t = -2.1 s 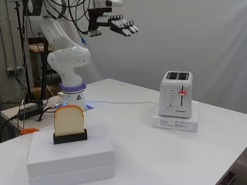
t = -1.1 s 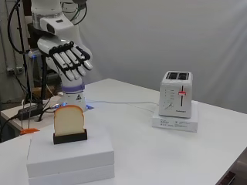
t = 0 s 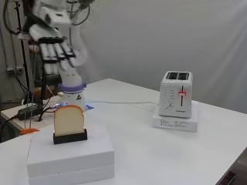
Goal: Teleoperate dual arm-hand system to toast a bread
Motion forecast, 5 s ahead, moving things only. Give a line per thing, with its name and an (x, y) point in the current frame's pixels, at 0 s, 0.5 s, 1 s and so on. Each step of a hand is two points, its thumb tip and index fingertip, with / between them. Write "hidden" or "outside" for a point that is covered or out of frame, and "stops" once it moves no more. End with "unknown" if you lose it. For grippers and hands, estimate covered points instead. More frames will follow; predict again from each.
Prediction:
slice of bread: (69, 123) (69, 123) (69, 123) (93, 107) (132, 80) (163, 61) (176, 61) (181, 65) (183, 60) (180, 64) (179, 65)
five-fingered robot hand: (73, 56)/(75, 66) (62, 72)/(60, 94) (64, 96)/(64, 110) (88, 98)/(92, 104) (126, 74)/(133, 76) (156, 57)/(166, 57) (170, 57)/(179, 55) (177, 60)/(184, 59) (177, 56)/(185, 55) (176, 58)/(183, 58) (176, 59)/(184, 58)

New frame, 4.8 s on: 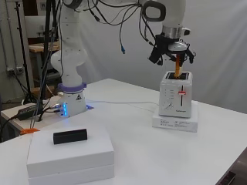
slice of bread: (179, 66) (180, 63) (181, 59) (181, 62) (181, 67) (181, 71) (183, 73) (182, 73) (181, 73) (182, 72) (184, 72)
five-fingered robot hand: (176, 61)/(183, 59) (176, 57)/(184, 57) (177, 54)/(185, 54) (177, 56)/(185, 56) (177, 59)/(185, 60) (178, 63)/(186, 64) (181, 64)/(190, 66) (189, 57)/(203, 55) (182, 66)/(193, 69) (179, 64)/(191, 69) (182, 66)/(189, 66)

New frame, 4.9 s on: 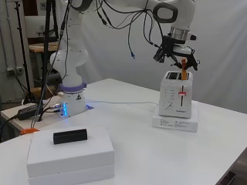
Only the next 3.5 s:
slice of bread: (184, 71) (184, 74) (184, 75) (184, 76) (184, 76) (184, 76) (183, 82) hidden
five-fingered robot hand: (181, 67)/(187, 67) (186, 59)/(197, 63) (185, 69)/(201, 70) (184, 81)/(201, 84) (183, 91)/(199, 95) (186, 93)/(205, 100) (183, 107)/(196, 118) (188, 115)/(202, 128)

